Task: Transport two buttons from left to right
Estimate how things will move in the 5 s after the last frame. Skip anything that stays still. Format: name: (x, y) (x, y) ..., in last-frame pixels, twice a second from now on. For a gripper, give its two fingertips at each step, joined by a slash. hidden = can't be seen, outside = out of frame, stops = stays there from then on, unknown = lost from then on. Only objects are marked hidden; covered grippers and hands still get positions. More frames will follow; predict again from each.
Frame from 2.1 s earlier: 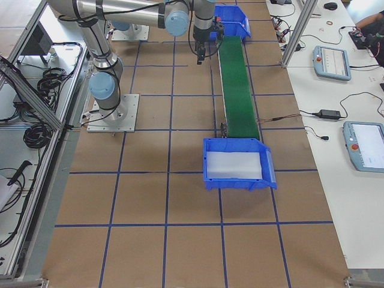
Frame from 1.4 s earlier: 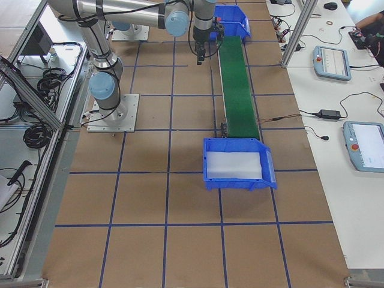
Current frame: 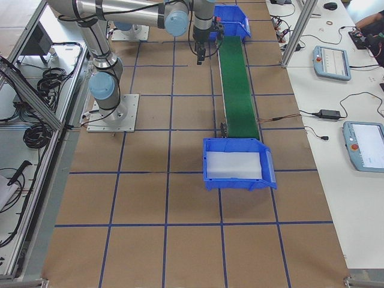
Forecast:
right gripper: outside outside (218, 16)/(218, 14) (220, 19)/(220, 17) (220, 20)/(220, 18) (220, 21)/(220, 18) (219, 19)/(219, 17) (218, 17)/(218, 15) (219, 18)/(219, 16) (222, 22)/(222, 20) (225, 26)/(225, 24)

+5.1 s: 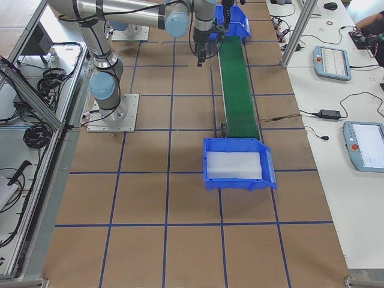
red-capped push button: (226, 26) (229, 31) (231, 36) (232, 39) (232, 40) (233, 41) (233, 42) (233, 43) (234, 44) stops
right gripper: (226, 27)/(226, 25) (229, 32)/(229, 30) (231, 37)/(231, 35) (232, 39)/(232, 36) outside outside outside (227, 11)/(227, 8) (228, 12)/(228, 10) (230, 15)/(230, 12) (233, 17)/(233, 15)

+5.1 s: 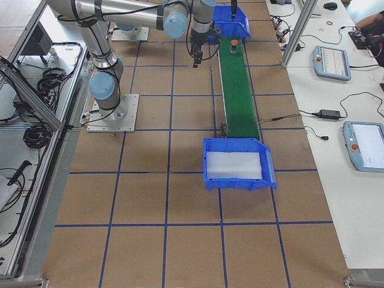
red-capped push button: (234, 47) (235, 49) (235, 50) (235, 52) (235, 53) (235, 54) (235, 56) (236, 58) (236, 60) (236, 61) (236, 63)
left gripper: (195, 67)/(196, 64) (197, 69)/(198, 66) (196, 68)/(197, 65) (195, 66)/(196, 63) (194, 64)/(195, 61) (194, 64)/(195, 61) (195, 63)/(196, 60) (199, 63)/(200, 60) (206, 63)/(207, 60) (214, 64)/(216, 61) (223, 65)/(224, 62)

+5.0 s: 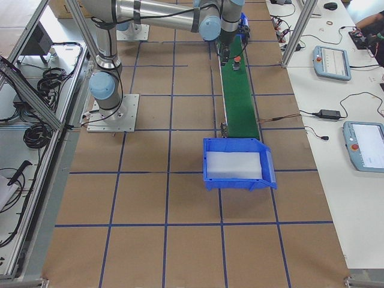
red-capped push button: (236, 63) (237, 64) (237, 66) (237, 67) (238, 69) (238, 70) (238, 72) (238, 73) (238, 75) (236, 84) (234, 93)
left gripper: (223, 65)/(224, 62) (225, 65)/(226, 62) (227, 66)/(228, 63) (229, 70)/(231, 67) (231, 73)/(232, 69) (232, 74)/(232, 70) (233, 75)/(234, 71) (237, 76)/(237, 73) (240, 78)/(240, 74) (238, 87)/(238, 83) (236, 95)/(236, 92)

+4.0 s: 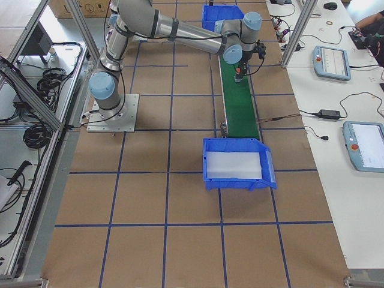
red-capped push button: (238, 75) (236, 84) (234, 93) (233, 119) (232, 151) (229, 162) (226, 164) stops
left gripper: (240, 78)/(240, 74) (238, 87)/(238, 83) (236, 95)/(236, 92) (236, 121)/(235, 117) (235, 154)/(235, 150) (233, 165)/(232, 161) (229, 167)/(229, 163) (233, 170)/(232, 165) (236, 161)/(235, 155) (235, 124)/(235, 118) (233, 98)/(234, 93)

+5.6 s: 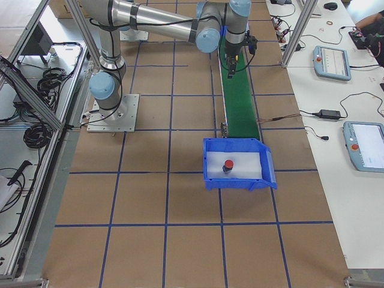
yellow-capped push button: (231, 58) (232, 59) (232, 60) (232, 61) (232, 63) (232, 64) (232, 65) (233, 67) (233, 68) stops
left gripper: (230, 78)/(230, 74) (225, 79)/(225, 75) (224, 79)/(224, 75) (224, 78)/(224, 74) (227, 73)/(227, 70) (231, 69)/(231, 65) (231, 68)/(231, 64) (232, 67)/(232, 63) (232, 66)/(232, 62) (232, 69)/(232, 65) (231, 72)/(231, 68)

